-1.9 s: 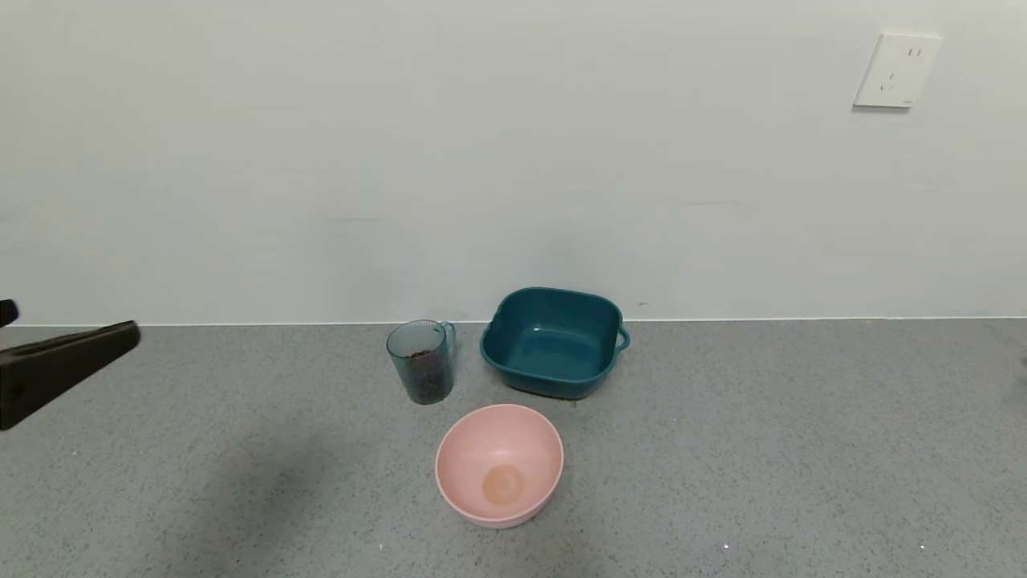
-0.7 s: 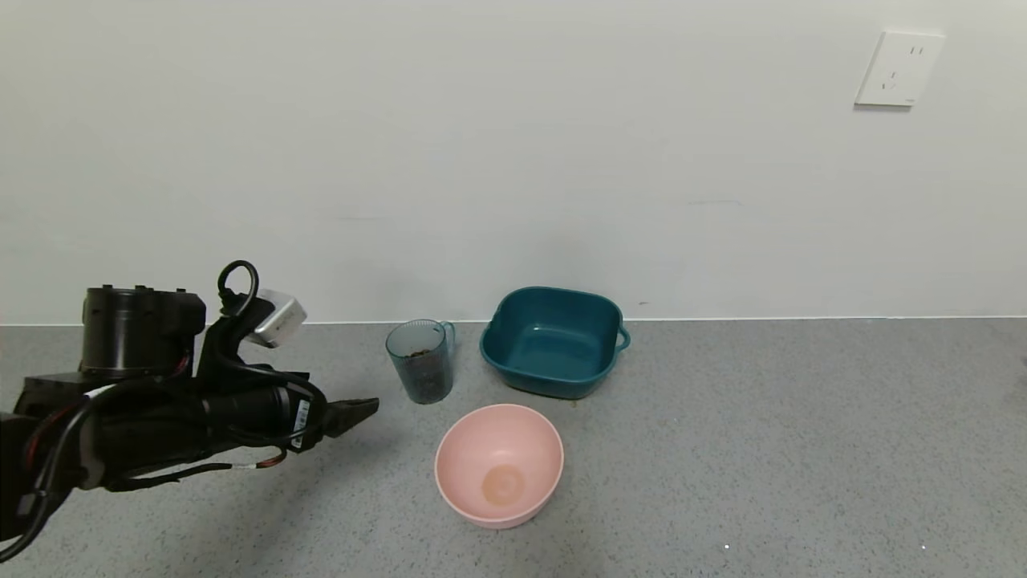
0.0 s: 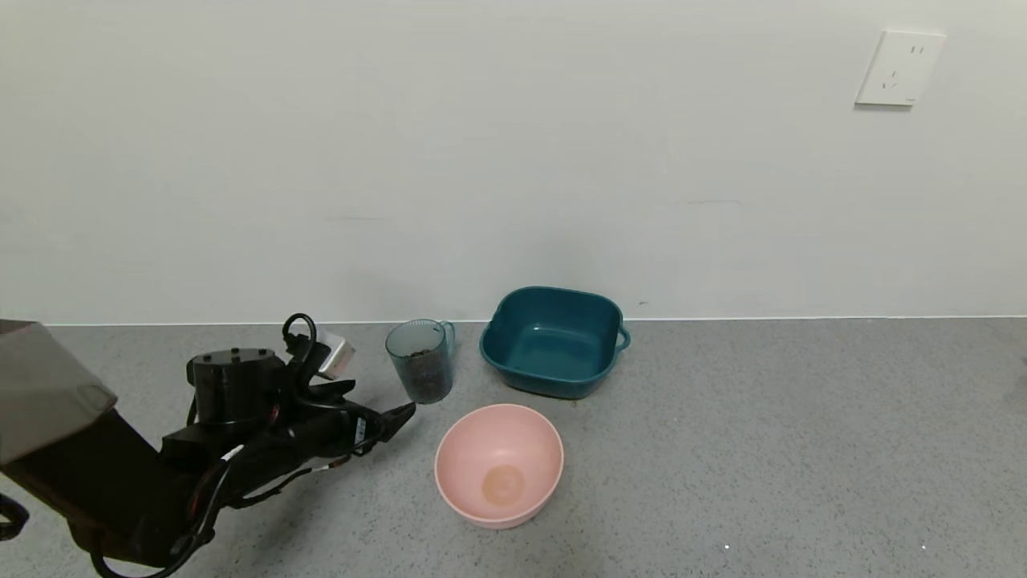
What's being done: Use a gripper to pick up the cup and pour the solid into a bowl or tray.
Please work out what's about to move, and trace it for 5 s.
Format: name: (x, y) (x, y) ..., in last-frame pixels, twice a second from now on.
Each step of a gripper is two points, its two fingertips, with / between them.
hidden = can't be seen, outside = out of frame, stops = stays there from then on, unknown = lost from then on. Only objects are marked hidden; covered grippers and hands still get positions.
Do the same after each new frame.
translucent blue cup: (422, 361) (422, 361) (422, 361) (425, 360) (427, 358) (428, 358) (428, 358) (427, 356) (425, 355) (422, 351) (404, 314)
brown granules: (425, 374) (425, 374) (425, 374) (427, 373) (429, 372) (429, 372) (430, 371) (429, 369) (428, 368) (426, 364) (406, 329)
robot's left gripper: (348, 385)/(408, 406) (372, 389)/(427, 407) (387, 372)/(441, 387) (393, 353)/(448, 369) (399, 360)/(453, 374) (404, 356)/(456, 370) (407, 355)/(459, 368) (413, 356)/(452, 366) (413, 356)/(452, 365) (409, 351)/(448, 360) (390, 322)/(433, 329)

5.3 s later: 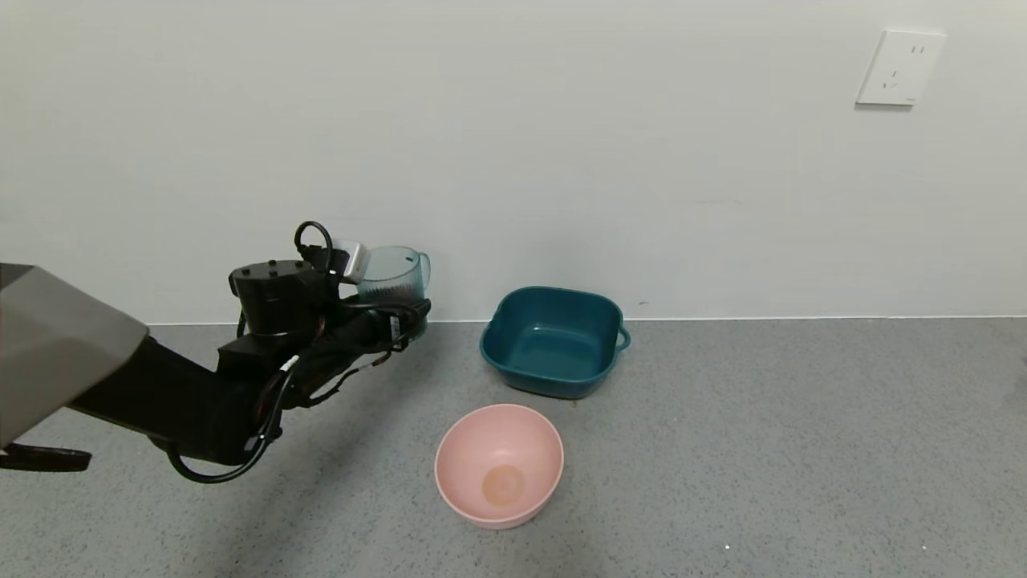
translucent blue cup: (395, 294) (399, 260) (426, 270) (448, 280) (476, 287) (488, 291) stops
brown granules: (396, 310) (397, 281) (419, 289) (439, 298) (467, 303) (479, 307) (484, 309) (490, 311) (493, 313) (497, 313) (509, 326)
robot's left gripper: (375, 291)/(422, 298) (372, 255)/(426, 270) (395, 259)/(443, 284) (411, 261)/(452, 293) (441, 271)/(476, 306) (460, 280)/(488, 318) (462, 278)/(485, 318) (462, 273)/(478, 316) (466, 267)/(475, 311) stops

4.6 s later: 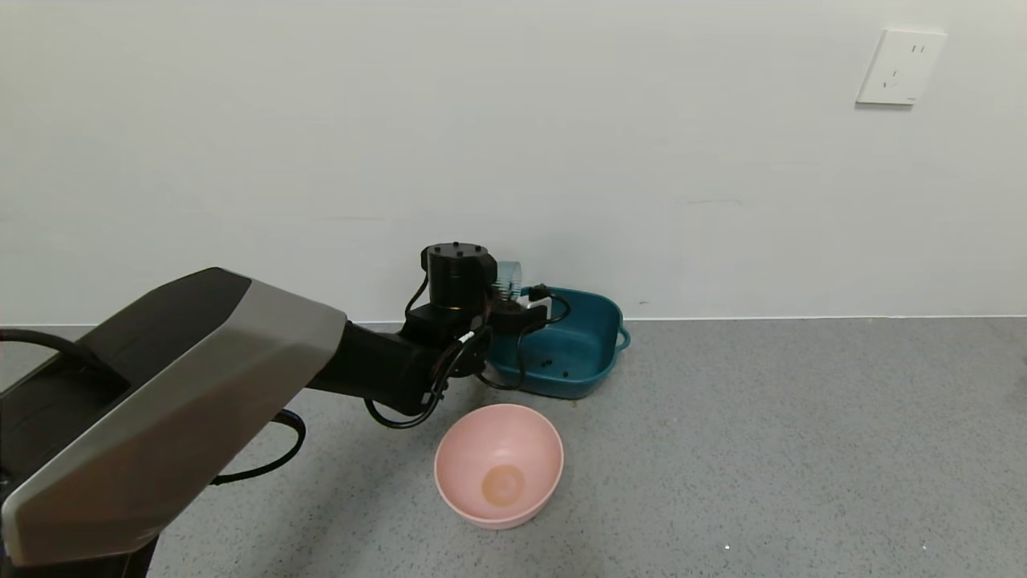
translucent blue cup: (493, 294) (491, 295) (490, 297) (489, 297) (489, 297) (489, 297) (487, 302) (485, 302) (474, 297) (461, 286) (432, 261)
brown granules: (497, 313) (512, 329) (530, 350) (538, 359) stops
robot's left gripper: (471, 259)/(472, 303) (471, 262)/(470, 305) (469, 262)/(466, 305) (470, 262)/(466, 305) (470, 263)/(466, 306) (469, 263)/(467, 307) (466, 269)/(466, 313) (456, 271)/(464, 319) (444, 272)/(466, 320) (426, 275)/(469, 314) (414, 253)/(467, 277)

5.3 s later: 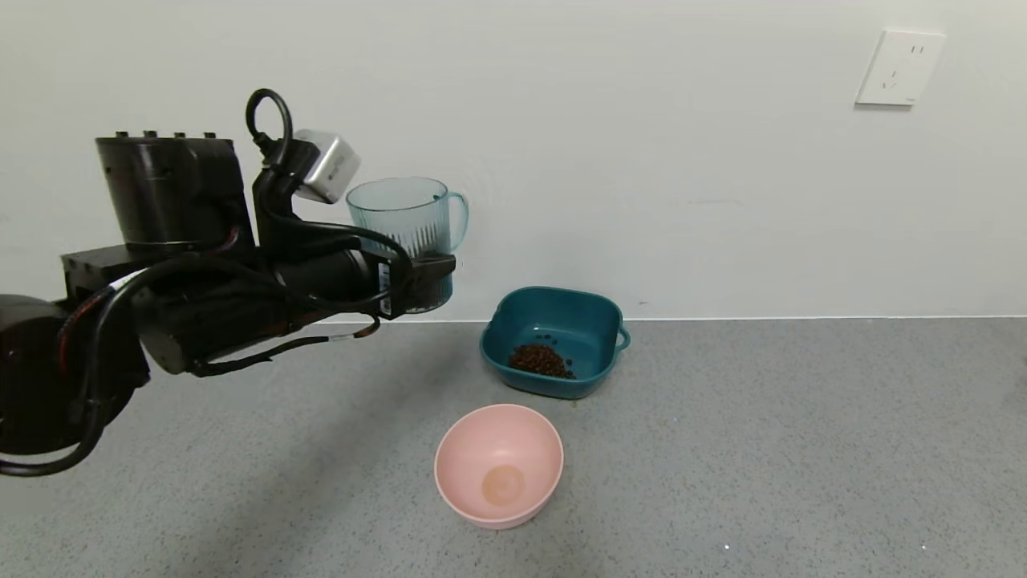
translucent blue cup: (404, 244) (332, 261) (277, 276) (281, 292) (311, 317) (334, 340) (340, 351) (345, 361) (348, 367) stops
robot's left gripper: (384, 243)/(440, 256) (306, 267)/(360, 273) (263, 283)/(319, 285) (264, 291)/(318, 291) (294, 321)/(343, 321) (316, 345)/(362, 346) (321, 355)/(366, 355) (325, 364)/(370, 363) (329, 370)/(374, 369) (328, 375)/(376, 374) (325, 378)/(381, 377)

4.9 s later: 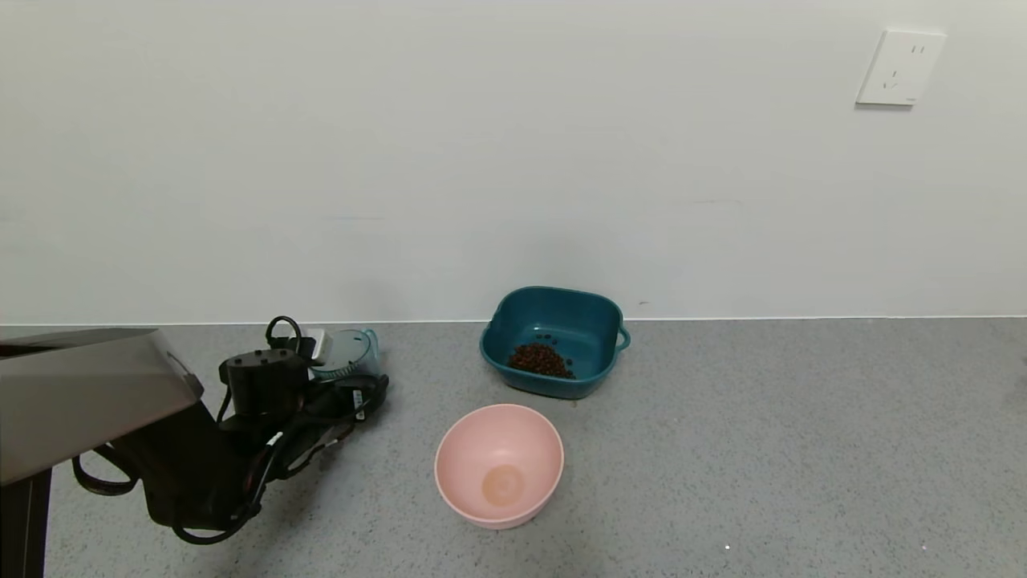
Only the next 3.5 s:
robot's left gripper: (325, 379)/(381, 377) (317, 371)/(378, 371) (287, 354)/(357, 359) (203, 316)/(294, 325) (2, 317)/(132, 340) outside outside outside

